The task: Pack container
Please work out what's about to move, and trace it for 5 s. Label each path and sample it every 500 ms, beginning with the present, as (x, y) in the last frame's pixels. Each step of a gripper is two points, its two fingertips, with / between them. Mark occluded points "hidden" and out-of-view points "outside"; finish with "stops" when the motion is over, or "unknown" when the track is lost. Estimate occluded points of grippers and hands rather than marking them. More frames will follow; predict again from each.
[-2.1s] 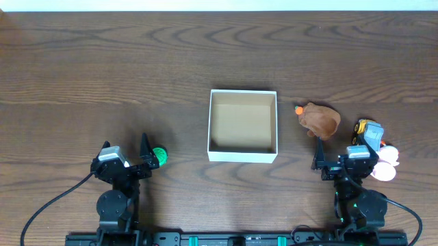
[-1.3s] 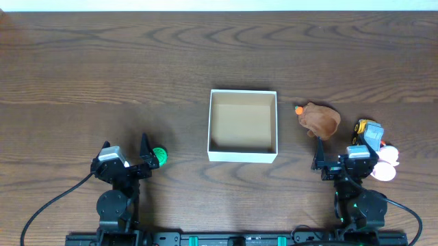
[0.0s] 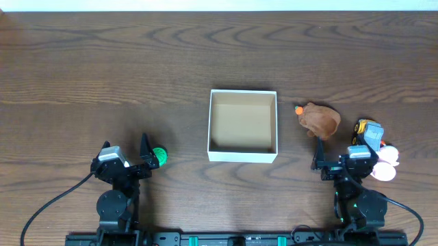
brown plush capybara: (319, 120) (319, 120) (319, 120) (319, 120) (319, 120) (319, 122) (318, 117) (287, 94) (244, 109) (240, 114) (232, 118)
robot's left gripper: (108, 142)/(143, 135) (114, 147)/(149, 142) (110, 145)/(147, 139) (116, 143)/(153, 138) stops
robot's right gripper: (318, 137)/(357, 136) (313, 137)/(348, 135) (312, 116)/(348, 113) (311, 101)/(345, 96) (313, 109)/(346, 104) (310, 122)/(333, 115) (319, 119)/(324, 117) (280, 93)/(286, 90) (243, 110)/(248, 107) (238, 112)/(244, 110) (227, 114)/(234, 113)

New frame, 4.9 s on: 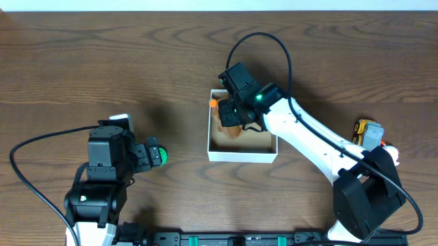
robot's right gripper: (226, 115)/(232, 114) (235, 109)/(241, 110) (229, 111)/(235, 112) (214, 110)/(233, 113) (214, 110)/(235, 113) (245, 88)/(276, 92) (354, 99)/(389, 121) (362, 123)/(396, 140) (356, 131)/(389, 146) (354, 131)/(380, 141) (358, 133)/(374, 139)

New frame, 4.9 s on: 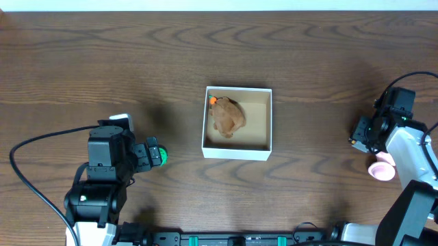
yellow and grey toy truck: (365, 135) (353, 125) (302, 103) (260, 96) (253, 104) (255, 110) (254, 113) stops
robot's right gripper: (358, 133)/(375, 140) (354, 133)/(369, 138) (295, 91)/(311, 92) (241, 104)/(256, 104) (248, 108)/(262, 108) (254, 118)/(269, 118) (241, 107)/(271, 106) (277, 88)/(314, 93) (399, 130)/(421, 164) (380, 149)/(401, 178) (384, 165)/(387, 169)

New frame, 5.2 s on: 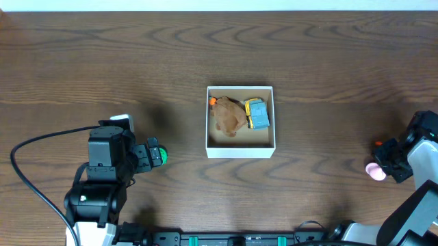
pink toy duck with hat: (381, 161) (349, 123) (281, 103) (248, 125) (246, 140) (230, 140) stops
robot's left gripper: (119, 146)/(155, 142) (119, 146)/(155, 142) (119, 146)/(155, 142) (119, 146)/(155, 142) (119, 146)/(155, 142) (130, 131)/(165, 129) (134, 138)/(167, 134) (141, 158)/(172, 152) (143, 162)/(172, 156) (148, 160)/(167, 157) (150, 162)/(164, 159)
robot's right gripper: (385, 167)/(385, 167) (363, 136)/(363, 136) (267, 100)/(267, 100) (247, 119)/(259, 115) (271, 103)/(296, 102) (351, 109)/(379, 125) (350, 111)/(381, 125) (355, 114)/(387, 131) (353, 116)/(386, 132) stops

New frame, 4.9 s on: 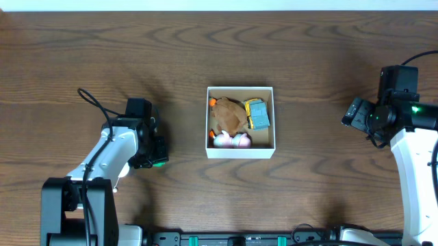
green round toy: (158, 157) hidden (232, 131) (229, 136) stops
white rattle drum with wooden handle: (115, 168) (115, 168) (115, 168) (115, 168) (115, 168) (115, 168) (115, 168) (115, 168) (115, 168) (114, 169) (119, 160)
robot's left gripper: (150, 161)/(165, 158) (163, 117)/(180, 117) (226, 126)/(239, 135) (204, 113)/(232, 128) (103, 138)/(136, 117) (87, 175)/(98, 141) (96, 183)/(104, 152) (97, 180)/(107, 151) (100, 172)/(106, 156) (102, 169)/(105, 160) (105, 162)/(107, 159)

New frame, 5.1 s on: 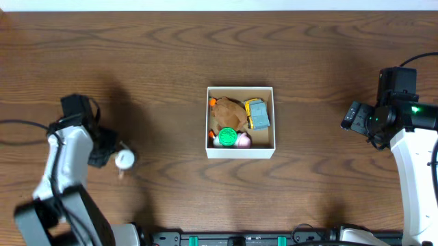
white rattle drum with wooden handle: (120, 158) hidden hidden hidden (218, 142) (218, 142) hidden hidden hidden hidden hidden
robot's left gripper: (107, 151)/(108, 149) (186, 95)/(189, 95) (239, 120)/(240, 122) (232, 105)/(249, 135) (153, 88)/(189, 98) (169, 101)/(192, 108) (214, 137)/(231, 148) (216, 144)/(233, 156) (218, 136)/(237, 149) (218, 141)/(236, 153) (219, 141)/(236, 151)
robot's right gripper: (351, 121)/(386, 137) (351, 121)/(386, 137) (351, 122)/(386, 137) (350, 120)/(385, 135) (317, 107)/(354, 112) (311, 105)/(348, 108) (311, 106)/(348, 109) (312, 108)/(348, 111) stops

